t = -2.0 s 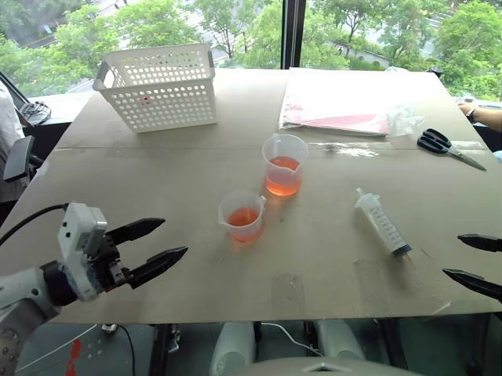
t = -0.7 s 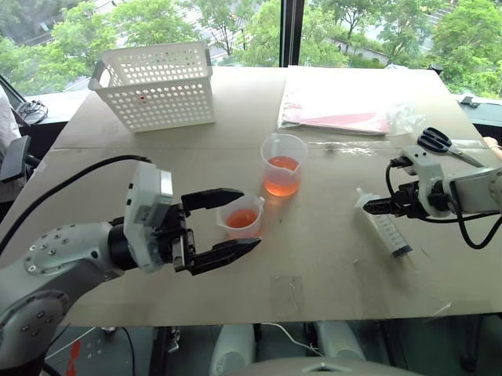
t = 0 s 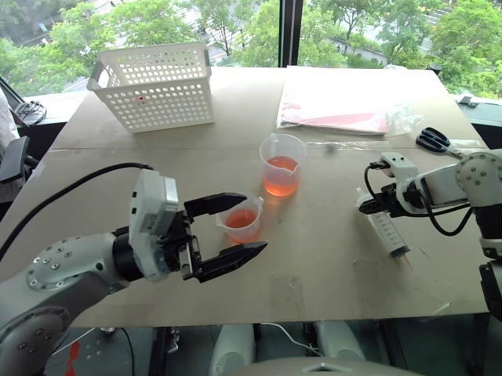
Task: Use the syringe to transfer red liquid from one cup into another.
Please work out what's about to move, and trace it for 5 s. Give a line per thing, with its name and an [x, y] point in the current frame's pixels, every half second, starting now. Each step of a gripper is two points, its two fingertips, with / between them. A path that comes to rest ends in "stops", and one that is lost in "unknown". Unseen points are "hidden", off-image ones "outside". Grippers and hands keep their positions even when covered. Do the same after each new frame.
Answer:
large clear plastic syringe: [384, 225] [340, 179] [323, 90] [275, 76] [272, 112] [272, 123] [274, 130] [281, 132] [282, 136] [275, 125] [273, 110]
left gripper: [247, 197]/[268, 243] [242, 184]/[264, 227] [220, 150]/[251, 183] [163, 85]/[203, 100] [194, 38]/[227, 68] [233, 52]/[257, 84] [270, 73]/[280, 94] [285, 87]/[289, 93] [285, 87]/[289, 93] [278, 70]/[282, 78] [249, 51]/[271, 74]
right gripper: [366, 202]/[358, 209] [329, 160]/[322, 164] [333, 57]/[309, 65] [287, 45]/[260, 52] [281, 89]/[257, 100] [279, 102]/[257, 114] [281, 110]/[260, 122] [289, 112]/[267, 122] [290, 122]/[268, 131] [284, 114]/[260, 123] [282, 95]/[258, 103]

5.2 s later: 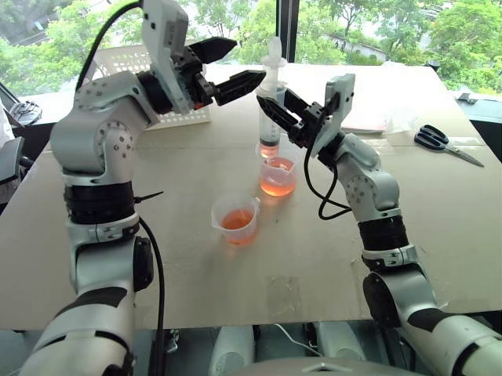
large clear plastic syringe: [271, 103] [273, 87] [262, 61] [234, 106] [230, 150] [230, 177] [231, 181] [226, 182] [220, 182] [220, 170] [222, 159]
left gripper: [237, 43]/[266, 73] [222, 90]/[251, 112] [184, 108]/[213, 129] [158, 172]/[180, 209] [136, 185]/[163, 224] [156, 132]/[187, 165] [204, 109]/[225, 138] [207, 121]/[221, 139] [211, 132]/[217, 140] [199, 151]/[208, 164] [195, 164]/[211, 188]
right gripper: [281, 88]/[256, 96] [286, 68]/[260, 74] [283, 29]/[253, 31] [247, 89]/[217, 102] [238, 133]/[214, 149] [233, 162]/[215, 181] [234, 164]/[216, 183] [227, 159]/[208, 179] [219, 155]/[200, 175] [222, 142]/[201, 160] [226, 131]/[203, 148]

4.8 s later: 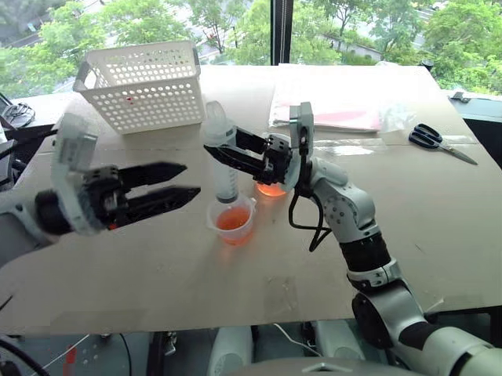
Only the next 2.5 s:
large clear plastic syringe: [222, 157] [222, 161] [220, 162] [195, 131] [140, 163] [167, 188]
left gripper: [187, 167]/[201, 189] [207, 160]/[227, 186] [220, 156]/[233, 169] [200, 132]/[208, 135] [146, 153]/[152, 156] [171, 175]/[177, 179]
right gripper: [226, 129]/[203, 146] [226, 133]/[203, 151] [225, 134]/[202, 153] [238, 115]/[228, 157] [315, 159]/[310, 208] [345, 187]/[334, 235]

